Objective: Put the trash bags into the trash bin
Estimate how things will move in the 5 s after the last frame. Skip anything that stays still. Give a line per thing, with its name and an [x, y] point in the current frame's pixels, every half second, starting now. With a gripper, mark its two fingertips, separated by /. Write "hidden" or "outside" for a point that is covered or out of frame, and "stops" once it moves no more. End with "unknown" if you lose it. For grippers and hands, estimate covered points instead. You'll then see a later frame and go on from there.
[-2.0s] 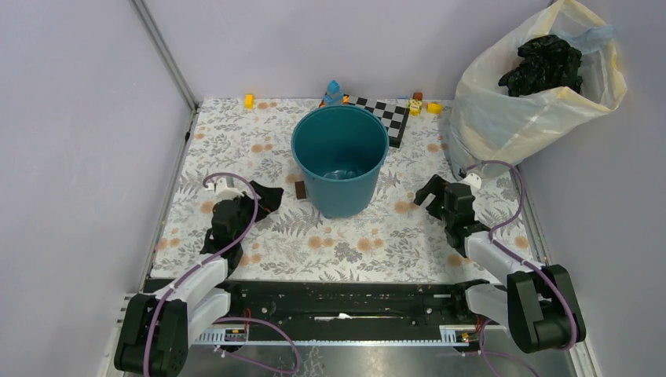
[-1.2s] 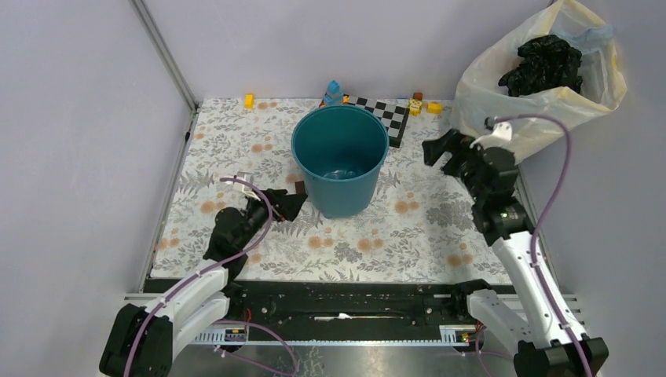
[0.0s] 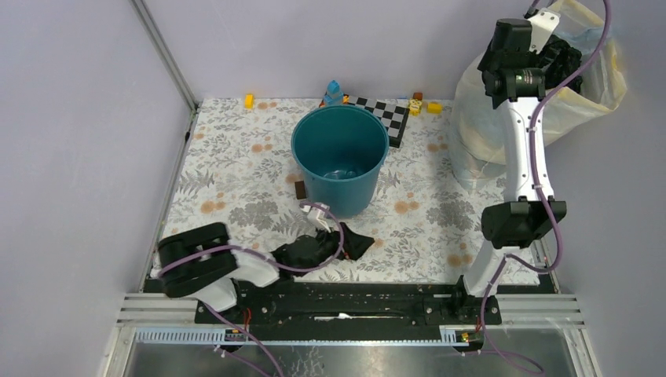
black trash bag: [544, 66] [495, 76] [446, 87] [383, 129] [390, 195] [363, 206] [351, 208] [349, 209] [350, 206] [352, 206] [359, 215]
teal trash bin: [339, 159] [337, 147] [335, 134] [329, 119] [319, 117] stops
robot's left gripper: [355, 235]/[373, 237] [363, 202]/[381, 197] [343, 197]/[362, 189] [329, 180]/[347, 169] [319, 178]/[338, 168] [318, 205]/[336, 202] [312, 220]/[330, 222] [315, 233]/[330, 232] [332, 223]/[332, 223] [345, 220]/[345, 220] [341, 203]/[349, 204]
robot's right gripper: [498, 64]/[529, 78] [505, 71]/[505, 71] [479, 46]/[479, 46] [397, 102]/[397, 102] [390, 170]/[390, 170] [377, 170]/[390, 171] [384, 212]/[404, 211] [378, 219]/[395, 218] [360, 231]/[372, 226] [341, 242]/[354, 228] [357, 214]/[357, 214]

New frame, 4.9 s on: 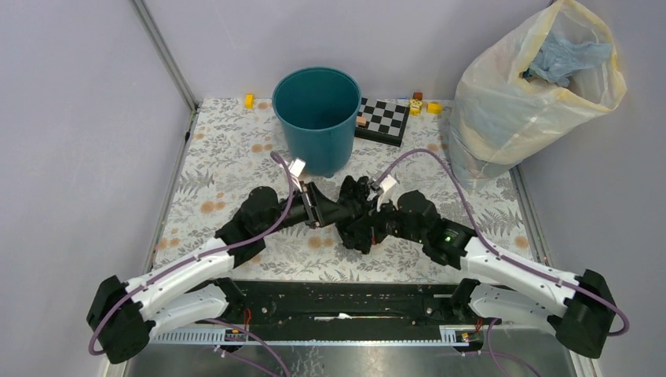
black trash bag: [356, 215] [378, 217] [389, 233] [395, 239] [398, 242] [398, 242] [404, 240] [406, 240] [406, 240] [406, 240] [380, 219]
robot's left gripper: [346, 210]/[352, 209] [321, 222]/[334, 222] [334, 229]/[346, 229] [354, 235]/[366, 237] [375, 222]/[387, 224] [376, 231]/[390, 234] [362, 192]/[362, 192] [360, 212]/[372, 215] [374, 223]/[386, 226] [384, 233]/[384, 233] [356, 191]/[356, 191]
robot's right gripper: [351, 225]/[351, 225] [374, 196]/[374, 196] [398, 218]/[399, 218] [410, 239]/[410, 239] [412, 247]/[412, 247] [412, 247]/[412, 247] [417, 242]/[417, 242] stops

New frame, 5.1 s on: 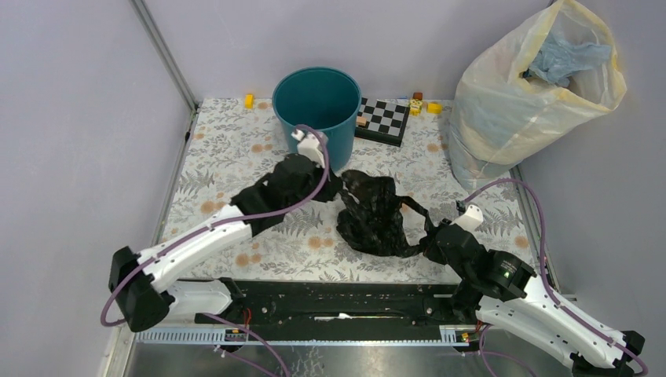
black trash bag: [376, 216] [361, 208] [341, 225] [361, 244] [356, 248] [353, 250] [359, 243] [370, 231] [376, 227] [381, 231] [381, 233]
robot's left gripper: [342, 182]/[342, 182] [292, 171]/[292, 171] [344, 203]/[344, 203] [349, 205]/[349, 205] [350, 210]/[350, 210] [349, 214]/[349, 214] [348, 205]/[348, 205] [337, 177]/[337, 177] [340, 196]/[340, 196] [341, 202]/[341, 202] [340, 206]/[340, 206]
robot's right gripper: [421, 240]/[421, 240] [423, 235]/[426, 236] [386, 238]/[407, 232] [364, 231]/[375, 225] [359, 240]/[359, 240] [354, 241]/[354, 241] [357, 242]/[357, 242] [388, 218]/[388, 218] [378, 215]/[380, 215] [350, 236]/[353, 231] [349, 239]/[357, 227]

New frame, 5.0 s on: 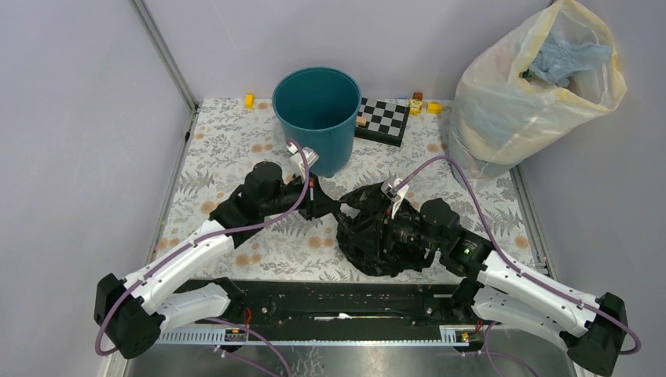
black trash bag: [381, 233] [381, 234] [375, 229] [374, 227] [372, 229] [369, 232] [367, 228] [369, 225] [372, 222] [380, 210] [379, 202]
robot's left gripper: [340, 206]/[340, 206] [340, 205]/[340, 205] [357, 174]/[357, 174] [353, 183]/[353, 183] [356, 183]/[356, 183] [367, 186]/[367, 186] [376, 182]/[376, 182] [417, 186]/[417, 186] [425, 183]/[425, 183] [442, 148]/[442, 148] [426, 147]/[426, 147]
robot's right gripper: [349, 239]/[357, 227] [347, 244]/[361, 229] [346, 244]/[362, 228] [375, 217]/[393, 208] [378, 222]/[378, 222] [358, 231]/[358, 231] [354, 235]/[354, 235] [344, 233]/[344, 233] [340, 220]/[340, 220] [338, 220]/[338, 220] [351, 212]/[351, 212]

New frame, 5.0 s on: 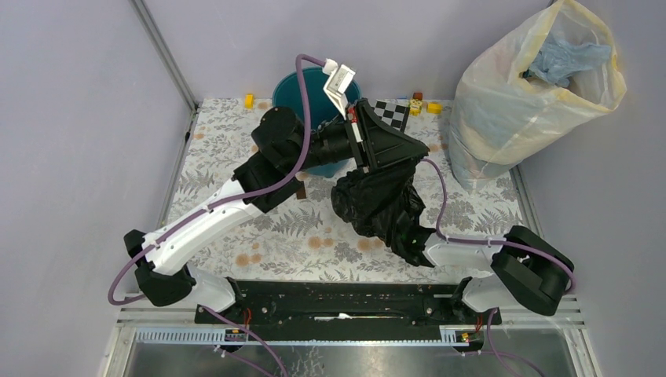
black trash bag: [379, 202] [389, 198] [385, 204] [381, 205] [376, 206] [368, 213] [365, 219] [359, 216] [375, 215] [408, 217] [379, 222]
robot's left gripper: [426, 145]/[426, 145] [404, 158]/[404, 158] [371, 146]/[371, 146] [348, 148]/[348, 148] [338, 159]/[338, 159] [324, 191]/[324, 191] [314, 220]/[314, 220] [300, 208]/[300, 208] [302, 203]/[302, 203] [303, 196]/[319, 198] [301, 193]/[322, 198]
robot's right gripper: [350, 211]/[350, 211] [351, 210]/[354, 209] [358, 211]/[377, 210] [363, 191]/[384, 190] [372, 198]/[401, 192] [398, 198]/[431, 196] [406, 200]/[429, 200] [410, 207]/[426, 207] [431, 180]/[431, 180] [405, 159]/[406, 159] [353, 188]/[357, 187]

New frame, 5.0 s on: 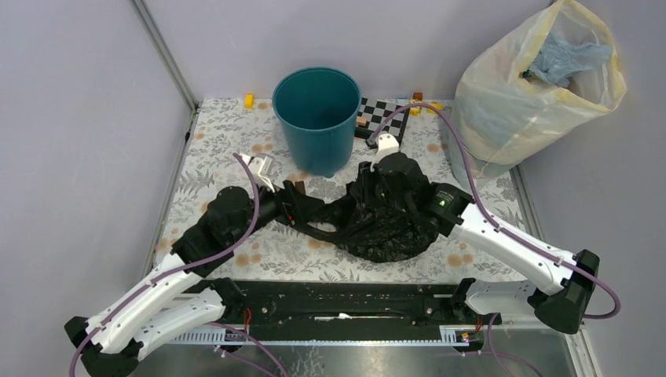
black trash bag: [377, 222] [368, 225] [369, 225] [362, 225] [352, 224] [344, 224] [333, 223] [323, 223] [323, 222] [326, 221] [332, 220]
robot's left gripper: [305, 195]/[324, 200] [319, 210]/[330, 209] [315, 213]/[326, 205] [328, 213]/[335, 201] [324, 202]/[324, 202] [319, 207]/[319, 207] [315, 209]/[315, 209] [288, 198]/[288, 198] [294, 197]/[294, 197] [296, 198]/[296, 198] [284, 199]/[284, 199]
robot's right gripper: [351, 190]/[357, 188] [347, 202]/[366, 195] [370, 195]/[394, 191] [408, 188]/[442, 194] [412, 197]/[440, 203] [390, 204]/[415, 210] [397, 208]/[398, 208] [412, 207]/[419, 209] [367, 208]/[387, 202] [356, 210]/[372, 196] [371, 200]/[371, 200]

